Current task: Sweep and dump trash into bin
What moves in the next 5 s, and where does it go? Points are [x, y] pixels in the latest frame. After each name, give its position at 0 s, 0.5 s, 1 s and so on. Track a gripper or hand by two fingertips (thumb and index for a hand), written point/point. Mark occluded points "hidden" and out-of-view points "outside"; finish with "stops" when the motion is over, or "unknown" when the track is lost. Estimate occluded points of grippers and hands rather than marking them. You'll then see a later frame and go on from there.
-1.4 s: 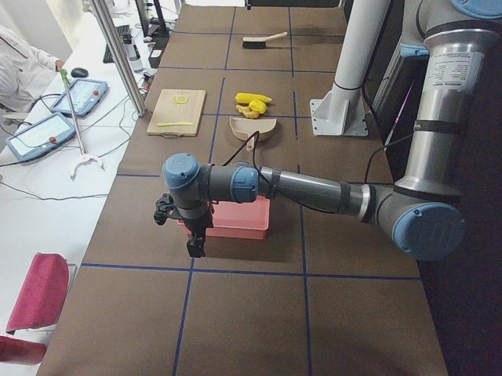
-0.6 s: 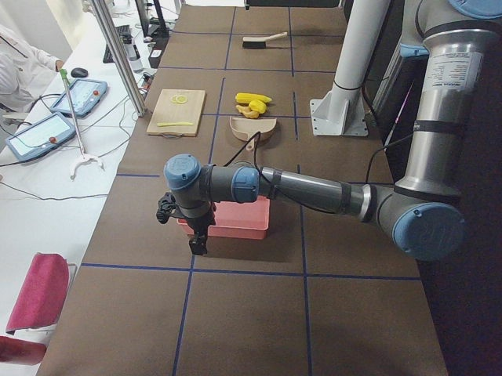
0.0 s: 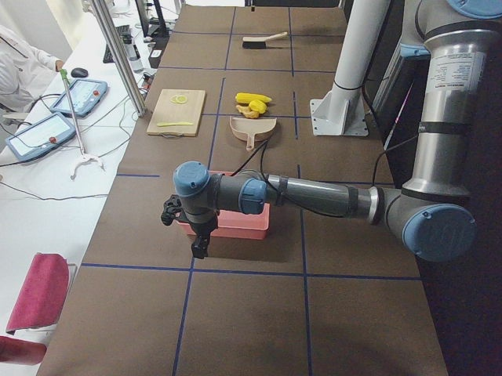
hand brush with black bristles: [261, 41] [261, 41] [261, 41] [260, 41] [259, 42] [256, 45] [250, 53] [244, 62] [244, 67] [247, 70] [250, 74]
hand on the left: outside outside outside outside outside outside outside [17, 28]/[23, 30] [28, 39]/[33, 41] [44, 54]/[47, 57] [56, 67]/[60, 70]
robot's left gripper: [206, 255]/[215, 229] [206, 250]/[215, 224] [206, 247]/[216, 222] [207, 246]/[217, 221] [206, 223]/[220, 202] [213, 157]/[232, 146] [242, 129]/[260, 120] [236, 134]/[255, 133] [236, 140]/[255, 141] [241, 145]/[259, 144] [245, 144]/[252, 144]
robot's right gripper: [253, 13]/[251, 8] [263, 21]/[264, 17] [269, 33]/[271, 27] [274, 41]/[275, 34] [278, 44]/[278, 40] [274, 44]/[274, 42] [267, 52]/[266, 50] [263, 63]/[263, 61] [266, 68]/[265, 66] [267, 71]/[267, 69] [271, 74]/[271, 72]

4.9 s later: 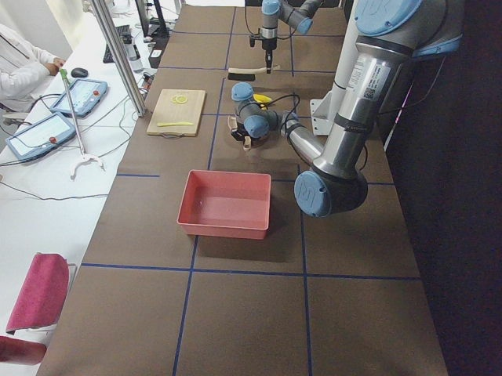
hand brush with black bristles: [249, 73] [255, 77] [261, 81] [268, 85] hidden hidden hidden hidden [246, 45] [249, 35] [252, 23]
beige dustpan: [250, 128] [247, 127] [243, 125] [240, 123] [243, 118] [247, 112] [249, 107] [242, 103] [234, 99] [221, 111] [207, 126]
yellow corn cob: [253, 98] hidden hidden hidden hidden hidden [252, 98] [244, 94] [237, 90] [224, 101] [209, 114]
tan ginger root: hidden hidden hidden hidden hidden hidden [239, 104] [232, 100] [226, 96] [213, 108] [198, 123]
hand on the right: [62, 64]/[66, 62] [63, 62]/[66, 58] [63, 59]/[67, 54] [64, 57]/[67, 50] [65, 57]/[69, 51] [65, 58]/[70, 52] stops
robot's left gripper: [245, 145]/[253, 145] [240, 143]/[246, 144] [238, 143]/[245, 143] [237, 137]/[243, 138] [241, 135]/[247, 135] [250, 127]/[256, 127] [250, 122]/[256, 122] [250, 119]/[256, 119] [243, 116]/[249, 115] [223, 116]/[230, 115] [209, 141]/[217, 141]
robot's right gripper: [270, 73]/[270, 71] [276, 78]/[276, 76] [280, 81]/[280, 79] [284, 85]/[284, 83] [289, 90]/[289, 88] [288, 93]/[288, 91] [288, 94]/[288, 92] [280, 84]/[280, 82] [269, 57]/[270, 55] [270, 38]/[270, 36] [272, 26]/[272, 23]

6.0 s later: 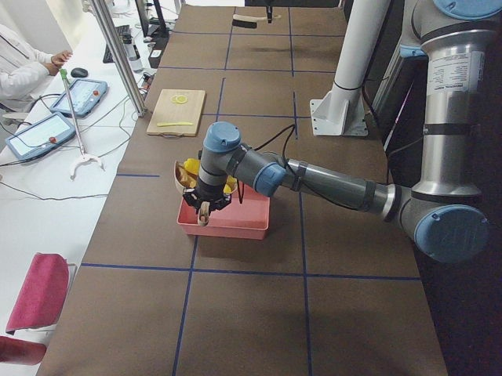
beige dustpan: [202, 184] [200, 205] [202, 212] [207, 211] [220, 182] [233, 153] [245, 126] [253, 125] stops
yellow corn cob: [204, 168] [218, 197] [235, 201] [249, 201] stops
yellow lumpy toy potato: [223, 186] [220, 208] [227, 209] [233, 207] stops
tan ginger root: [187, 178] hidden hidden hidden hidden hidden [217, 211] stops
robot's left gripper: [198, 213]/[208, 214] [182, 224]/[192, 228] [176, 224]/[185, 229] [177, 213]/[187, 218] [192, 171]/[201, 174] [217, 148]/[225, 149] [240, 142]/[247, 142] [252, 138]/[259, 138] [254, 138]/[261, 138] [251, 139]/[258, 139] [244, 138]/[254, 139]

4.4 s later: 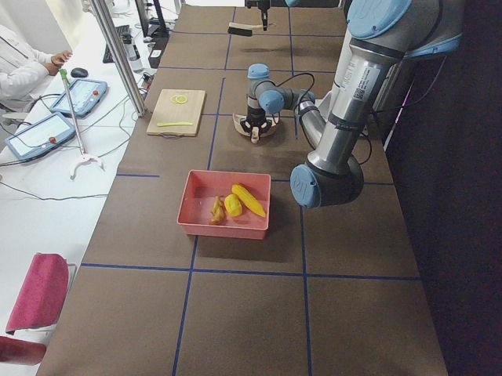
hand brush with black bristles: [247, 29] [247, 29] [247, 29] [249, 30] [252, 32] [255, 36] [258, 40] stops
robot's left gripper: [252, 138]/[259, 139] [247, 139]/[254, 139] [237, 136]/[256, 140] [226, 144]/[248, 147] [216, 163]/[240, 161] [215, 165]/[239, 163] [214, 165]/[238, 162] [213, 166]/[237, 163] [209, 175]/[234, 170] [212, 208]/[226, 186] [219, 237]/[227, 212]
robot's right gripper: [266, 32]/[266, 30] [266, 32]/[266, 30] [266, 32]/[266, 30] [266, 32]/[266, 29] [270, 33]/[270, 31] [275, 38]/[274, 36] [276, 39]/[276, 37] [277, 40]/[277, 36] [268, 24]/[268, 18] [264, 9]/[265, 4] [260, 1]/outside

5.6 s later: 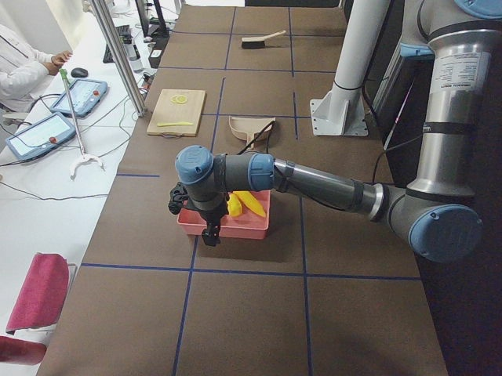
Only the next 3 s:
robot's left gripper: [218, 242]/[226, 215] [216, 246]/[223, 219] [215, 257]/[221, 228] [216, 262]/[222, 233] [209, 260]/[217, 232] stops

